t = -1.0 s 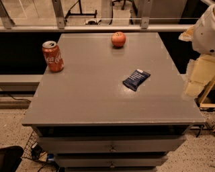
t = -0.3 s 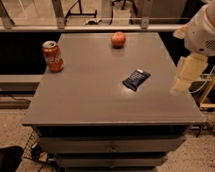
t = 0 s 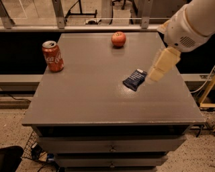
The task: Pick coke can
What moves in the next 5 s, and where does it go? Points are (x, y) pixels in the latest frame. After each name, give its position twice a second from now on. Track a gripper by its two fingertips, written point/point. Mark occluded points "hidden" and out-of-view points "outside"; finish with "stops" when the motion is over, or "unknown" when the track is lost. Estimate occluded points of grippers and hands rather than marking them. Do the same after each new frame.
robot gripper: (149, 82)/(158, 30) (120, 69)/(137, 26) (98, 67)/(121, 29) (91, 63)/(116, 25) (80, 61)/(105, 25) (67, 59)/(91, 26) (58, 59)/(83, 29) (51, 61)/(75, 32) (43, 63)/(68, 37) (38, 58)/(57, 40) (38, 54)/(50, 42)

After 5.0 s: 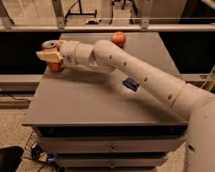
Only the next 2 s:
red coke can: (53, 56) (52, 56) (51, 56) (47, 46) (44, 36)
robot gripper: (38, 54)/(50, 42) (38, 53)/(50, 43) (38, 53)/(49, 43) (33, 42)/(46, 31) (29, 31)/(42, 18)

